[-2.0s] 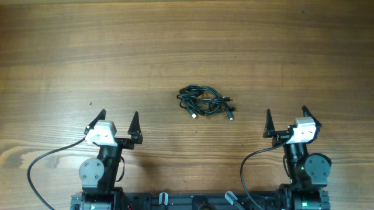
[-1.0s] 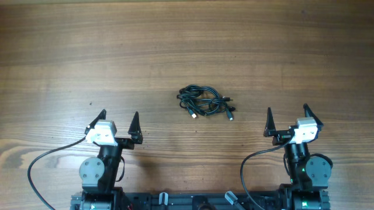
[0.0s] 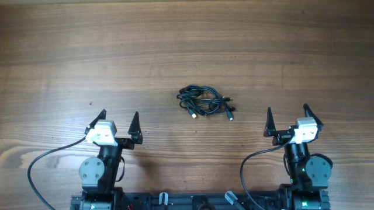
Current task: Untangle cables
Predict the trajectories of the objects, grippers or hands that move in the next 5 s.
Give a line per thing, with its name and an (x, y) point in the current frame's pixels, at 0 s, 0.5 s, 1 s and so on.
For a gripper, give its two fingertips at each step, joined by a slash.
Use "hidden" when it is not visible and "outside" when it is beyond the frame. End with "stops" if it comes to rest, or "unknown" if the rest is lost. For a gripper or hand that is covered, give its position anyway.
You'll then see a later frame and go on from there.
robot's left gripper: (106, 111)/(136, 113) (106, 111)/(136, 113) (106, 111)/(136, 113) (106, 111)/(136, 113) (106, 111)/(136, 113) (106, 111)/(136, 113) (106, 111)/(136, 113) (106, 111)/(136, 113) (106, 111)/(136, 113) (104, 106)/(134, 108) (110, 89)/(140, 91)

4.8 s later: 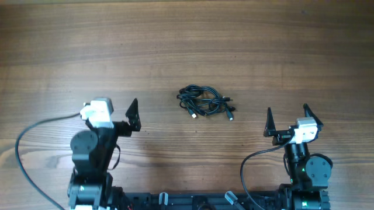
robot's left gripper: (105, 98)/(135, 99) (121, 81)/(149, 86) (124, 81)/(151, 86) (150, 86)/(176, 98) (163, 78)/(190, 86) (166, 78)/(192, 83) (168, 78)/(195, 80) (172, 91)/(198, 91) (175, 102)/(199, 102) (175, 106)/(199, 106) (182, 107)/(193, 107)

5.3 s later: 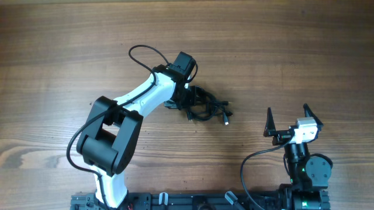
tangled black cable bundle: (206, 104) (205, 98) (209, 80) (210, 74) (214, 69) (219, 66) (224, 63) (228, 62) (233, 63) (237, 63) (240, 64)
robot's left gripper: (188, 105)/(189, 105) (188, 96)/(189, 96) (190, 79)/(191, 79) (193, 71)/(194, 72) (194, 69)/(196, 69) (199, 69)/(200, 69) (202, 62)/(203, 62) (209, 66)/(210, 66) (216, 69)/(217, 69) (224, 69)/(225, 69) (226, 71)/(227, 71)
robot's right gripper: (270, 108)/(304, 104) (270, 108)/(304, 105) (270, 108)/(304, 104) (264, 108)/(295, 102) (255, 86)/(282, 76) (244, 67)/(254, 63) (226, 72)/(228, 74) (228, 67)/(236, 69) (233, 64)/(244, 66) (237, 63)/(246, 65) (246, 56)/(252, 57)

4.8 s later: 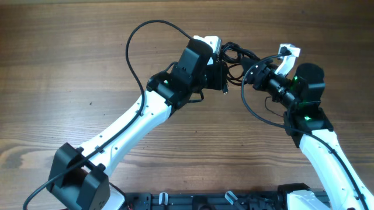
tangled black cable bundle: (240, 64) (239, 65) (237, 64) (232, 62) (229, 61) (234, 64) (235, 64) (236, 64) stops
robot's left gripper: (226, 70)/(227, 71) (227, 71)/(228, 71) (228, 71)/(229, 71) (228, 76)/(229, 76) (214, 66)/(215, 67) (220, 70)/(221, 70) (225, 71)/(227, 71) (230, 71)/(231, 71) (234, 66)/(235, 67) (236, 64)/(237, 64) (229, 66)/(230, 66)
robot's right gripper: (244, 59)/(250, 61) (246, 54)/(254, 57) (244, 46)/(250, 50) (243, 42)/(248, 45) (234, 59)/(239, 66) (236, 58)/(241, 64) (241, 54)/(246, 60) (243, 57)/(247, 64) (244, 63)/(247, 69) (246, 67)/(246, 67) (243, 52)/(244, 52)

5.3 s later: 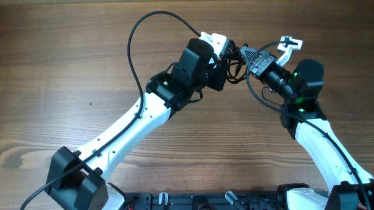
tangled black cable bundle: (236, 62) (237, 62) (226, 61) (217, 55) (220, 47) (223, 41) (227, 40) (226, 41) (224, 43) (231, 44) (227, 42)
robot's left gripper: (227, 66)/(228, 66) (225, 68)/(226, 68) (215, 64)/(216, 64) (206, 56)/(207, 56) (200, 41)/(201, 40) (208, 45)/(209, 44) (215, 45)/(216, 44) (218, 42)/(219, 42) (211, 44)/(212, 44) (219, 47)/(220, 46) (215, 40)/(216, 40)
robot's right gripper: (242, 49)/(242, 49) (239, 46)/(239, 46) (234, 56)/(237, 60) (231, 63)/(239, 71) (235, 60)/(243, 71) (239, 53)/(246, 63) (242, 52)/(249, 63) (242, 53)/(249, 65) (242, 53)/(249, 65) (244, 49)/(251, 61) (242, 63)/(250, 75)

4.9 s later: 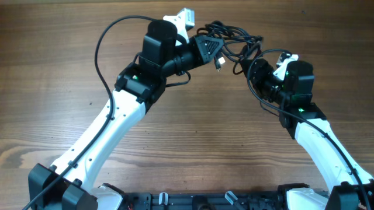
tangled black cable bundle: (231, 44) (213, 36) (203, 48) (200, 60) (208, 65) (216, 73) (218, 74) (220, 68) (226, 62) (228, 57) (229, 51)
robot's left gripper: (219, 43)/(220, 43) (198, 33)/(199, 33) (190, 46)/(191, 46) (188, 58)/(189, 58) (196, 62)/(197, 63) (205, 73)/(205, 74) (208, 70)/(208, 71) (192, 53)/(209, 78) (177, 54)/(200, 72) (174, 57)/(200, 68) (188, 65)/(211, 73)
robot's right gripper: (242, 62)/(250, 75) (242, 65)/(251, 77) (243, 61)/(252, 73) (228, 64)/(238, 65) (223, 71)/(234, 64) (224, 70)/(233, 63) (225, 72)/(225, 72) (227, 68)/(227, 67) (237, 63)/(237, 62) (237, 61)/(237, 61) (239, 52)/(240, 52)

